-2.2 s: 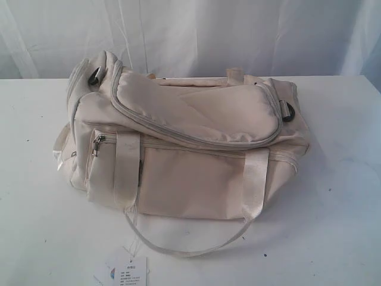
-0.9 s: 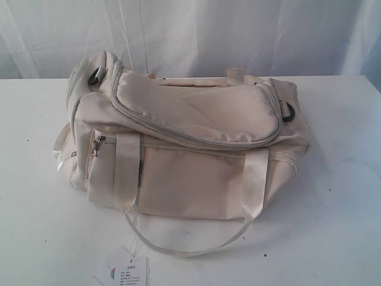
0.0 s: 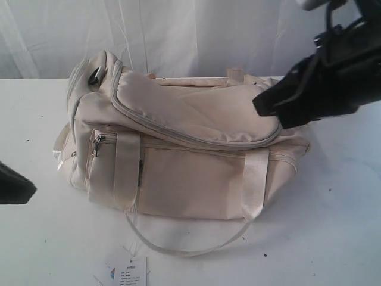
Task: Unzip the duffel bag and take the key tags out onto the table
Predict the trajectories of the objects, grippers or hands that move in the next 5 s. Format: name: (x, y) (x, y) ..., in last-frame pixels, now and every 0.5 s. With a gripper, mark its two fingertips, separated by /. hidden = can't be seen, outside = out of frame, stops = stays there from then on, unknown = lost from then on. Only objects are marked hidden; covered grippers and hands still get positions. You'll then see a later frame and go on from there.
beige duffel bag: (180, 144) (180, 144) (180, 144) (182, 164) (185, 189) (184, 187) (184, 186) (184, 186) (184, 185) (185, 183) (185, 181)
robot's left gripper: (21, 192)/(23, 194) (60, 198)/(62, 199) (64, 198)/(66, 199) (65, 197)/(66, 199) (64, 197)/(66, 198) (64, 197)/(66, 198) (63, 202)/(65, 203) (69, 202)/(70, 203) (69, 202)/(71, 203) (69, 201)/(71, 202) (69, 182)/(71, 183)
robot's right gripper: (258, 106)/(258, 106) (180, 121)/(186, 109) (170, 157)/(179, 127) (183, 179)/(185, 177) (161, 246)/(162, 244) (145, 256)/(164, 212) (215, 74)/(246, 49) (215, 103)/(246, 95) (233, 111)/(264, 103) (239, 81)/(239, 81) (252, 40)/(253, 40)

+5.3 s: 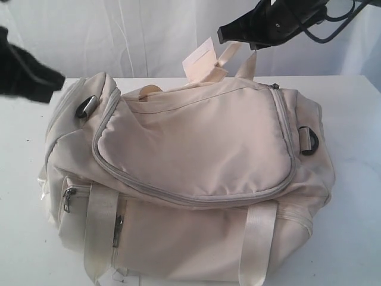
robot's left gripper: (59, 78)/(62, 79) (123, 54)/(126, 53) (202, 45)/(223, 40) (240, 58)/(264, 67) (249, 52)/(272, 62) (257, 53)/(268, 55) (259, 56)/(260, 56) (253, 36)/(254, 36) stops
robot's right gripper: (253, 45)/(254, 45) (258, 29)/(258, 29) (263, 22)/(264, 22) (263, 22)/(263, 22) (261, 22)/(262, 22) (261, 22)/(261, 22) (271, 11)/outside (270, 67)/(304, 65) (248, 84)/(280, 90) (240, 66)/(259, 76) (239, 57)/(253, 66)

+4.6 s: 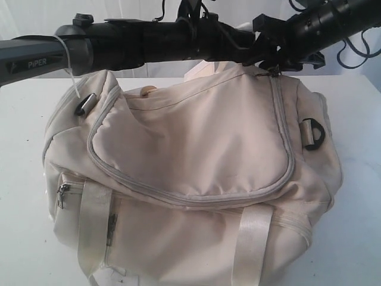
robot's right gripper: (239, 64)/(256, 72) (242, 60)/(256, 68) (288, 73)/(289, 73) (257, 82)/(257, 82) (258, 58)/(258, 58) (270, 91)/(270, 91) (261, 59)/(261, 59) (265, 58)/(266, 59) (262, 75)/(283, 76) (251, 76)/(273, 76) (256, 76)/(269, 77)

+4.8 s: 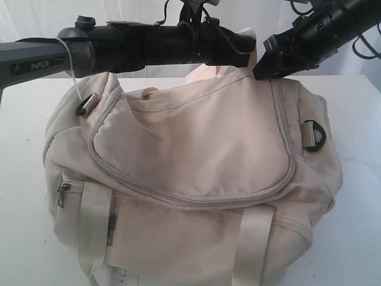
beige duffel bag: (189, 179) (189, 179) (189, 179) (189, 179) (189, 179) (189, 179) (189, 179) (189, 179) (187, 180) (184, 181) (182, 184)
robot's left gripper: (255, 42)/(257, 42) (255, 42)/(257, 42) (254, 43)/(256, 43) (254, 43)/(256, 43) (251, 42)/(252, 43) (248, 44)/(250, 44) (248, 44)/(250, 45) (248, 45)/(250, 45) (248, 45)/(250, 45) (249, 46)/(251, 46) (227, 40)/(263, 49)
robot's right gripper: (254, 76)/(271, 76) (257, 75)/(270, 75) (262, 68)/(276, 70) (279, 75)/(295, 76) (282, 102)/(298, 103) (284, 117)/(300, 118) (294, 164)/(312, 165) (267, 229)/(281, 231) (212, 238)/(229, 234) (180, 254)/(199, 249) (170, 271)/(191, 262)

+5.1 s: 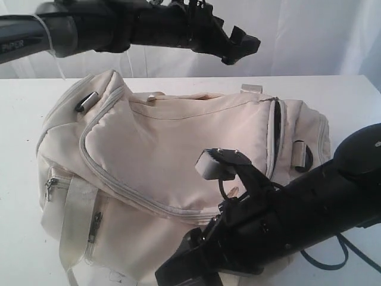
robot's left gripper: (223, 30)/(262, 42) (186, 73)/(216, 96) (190, 107)/(208, 114) (194, 181)/(210, 185) (216, 147)/(212, 183) (225, 168)/(228, 197) (244, 179)/(243, 217) (236, 198)/(232, 222) (232, 208)/(231, 214) (208, 206)/(206, 212) (175, 231)/(174, 236)
robot's right gripper: (159, 285)/(192, 270) (200, 243)/(237, 216) (277, 188)/(323, 164) (268, 153)/(309, 139) (249, 156)/(287, 159) (268, 170)/(270, 170) (267, 170)/(269, 170) stops

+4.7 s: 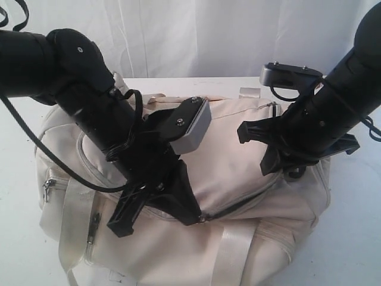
robot's left gripper: (197, 216)/(196, 222) (155, 235)/(154, 240) (99, 205)/(98, 211) (51, 166)/(52, 171) (55, 141)/(57, 145) (70, 141)/(71, 145) (58, 137)/(59, 141) (65, 122)/(67, 127) (94, 96)/(97, 100) (114, 66)/(117, 69) (104, 92)/(107, 96)
robot's right gripper: (265, 171)/(267, 171) (266, 172)/(268, 172) (267, 172)/(268, 172) (269, 171)/(271, 171) (266, 165)/(281, 161) (175, 106)/(203, 83) (101, 178)/(126, 138) (85, 192)/(106, 159) (103, 189)/(105, 186) (106, 170)/(108, 168) (113, 201)/(115, 198)

